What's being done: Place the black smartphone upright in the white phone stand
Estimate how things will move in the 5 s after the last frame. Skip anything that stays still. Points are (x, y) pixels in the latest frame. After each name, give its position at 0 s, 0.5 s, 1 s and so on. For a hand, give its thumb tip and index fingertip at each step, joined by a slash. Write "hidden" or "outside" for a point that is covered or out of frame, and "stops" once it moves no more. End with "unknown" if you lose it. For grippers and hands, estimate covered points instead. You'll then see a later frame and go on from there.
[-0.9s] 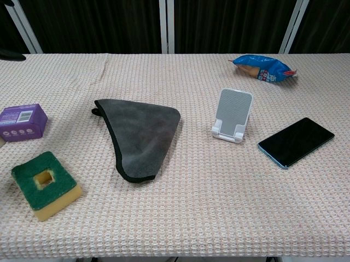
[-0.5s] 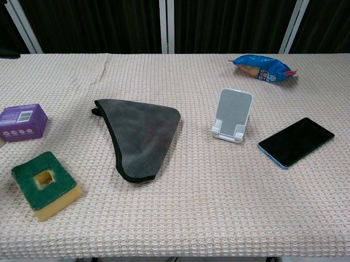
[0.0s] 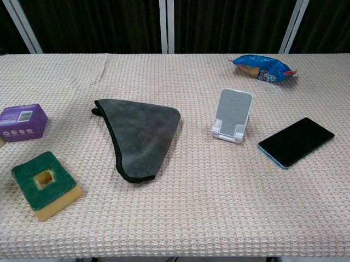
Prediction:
black smartphone: (296, 142) (296, 142) (296, 142) (296, 142) (296, 142) (297, 143) (295, 140) (293, 136) (293, 126) (290, 96) (266, 73)
left robot hand: (7, 52)/(0, 0) (7, 56)/(0, 2) (6, 59)/(0, 3) (3, 60)/(0, 4) (4, 60)/(0, 4) (5, 60)/(0, 5) (5, 62)/(0, 6) (3, 63)/(0, 6) outside outside outside
right robot hand: outside outside (344, 144)/(306, 110) (329, 155)/(290, 119) (322, 151)/(283, 117) (320, 148)/(287, 123) (318, 145)/(288, 120) (316, 142)/(286, 116) (316, 131)/(284, 103) (316, 98)/(278, 69) (294, 65)/(246, 47)

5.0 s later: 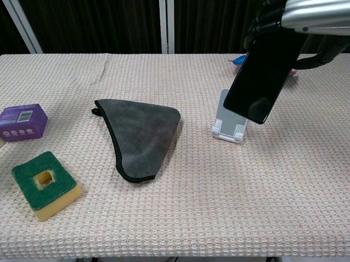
black smartphone: (266, 73) (250, 81) (247, 79) (245, 89) (243, 95) (239, 95) (235, 92) (234, 95) (235, 99) stops
right robot hand: (294, 65)/(246, 47) (273, 64)/(223, 63) (269, 63)/(222, 61) (267, 72)/(221, 73) (264, 78)/(219, 80) (261, 79)/(216, 79) (257, 76)/(212, 76) (257, 79)/(212, 78) (258, 82)/(214, 81) (261, 83)/(217, 82) (263, 86)/(205, 86)

